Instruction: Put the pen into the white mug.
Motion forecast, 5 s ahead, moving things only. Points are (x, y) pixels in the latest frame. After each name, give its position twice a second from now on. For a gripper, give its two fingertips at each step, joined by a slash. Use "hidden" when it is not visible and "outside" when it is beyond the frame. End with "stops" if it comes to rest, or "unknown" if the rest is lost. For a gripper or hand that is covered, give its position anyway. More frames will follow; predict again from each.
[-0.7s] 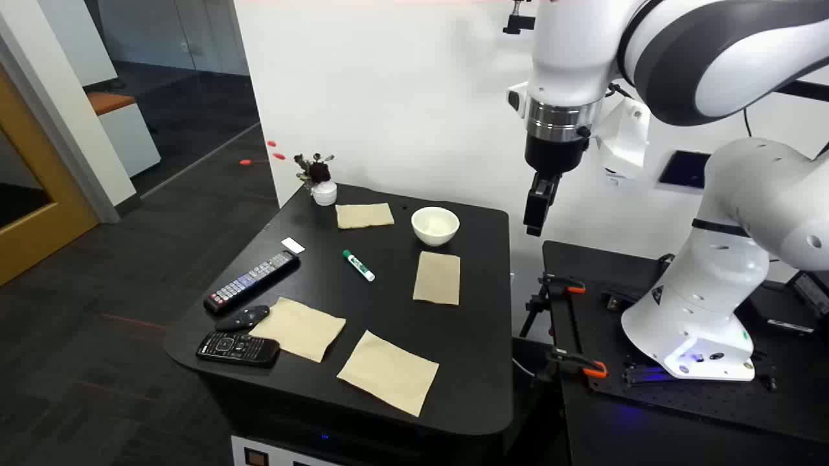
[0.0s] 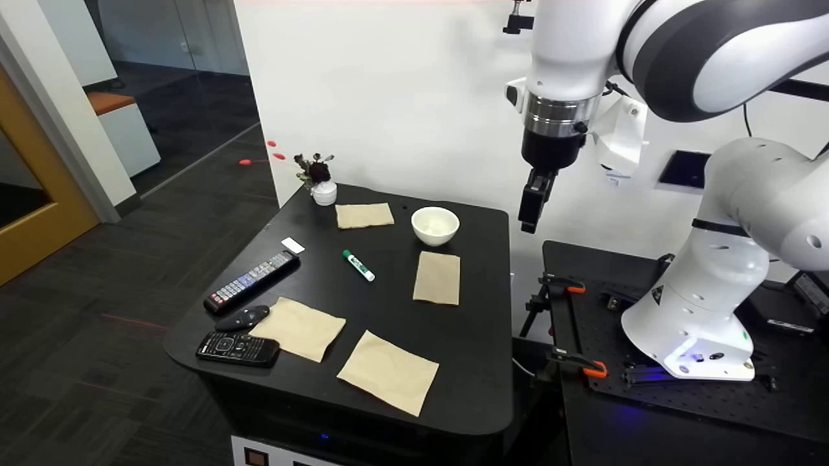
gripper: (540, 196)/(528, 229) (497, 170)/(476, 195) (452, 165)/(423, 180) (426, 177)/(395, 189) (426, 178)/(394, 189) (420, 185)/(388, 196) (405, 194)/(373, 205) (385, 215)/(353, 226) (376, 230)/(345, 243) (371, 244)/(340, 256) (372, 250)/(342, 263)

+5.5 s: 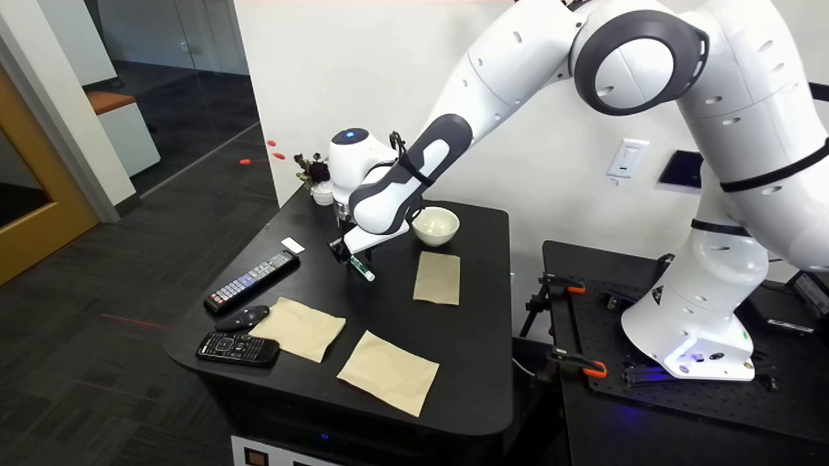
green and white marker pen: (359, 265) (357, 263) (353, 245) (357, 213) (377, 186) (406, 181) (430, 190) (442, 200) (438, 213) (433, 218) (435, 223)
gripper: (368, 258)/(349, 266) (361, 262)/(355, 264) (353, 244)/(347, 246) (357, 208)/(350, 210) (380, 178)/(373, 179) (408, 172)/(401, 172) (433, 183)/(426, 183) (446, 190)/(440, 191) (448, 202)/(442, 202) (453, 201)/(431, 203) (454, 198)/(423, 201)

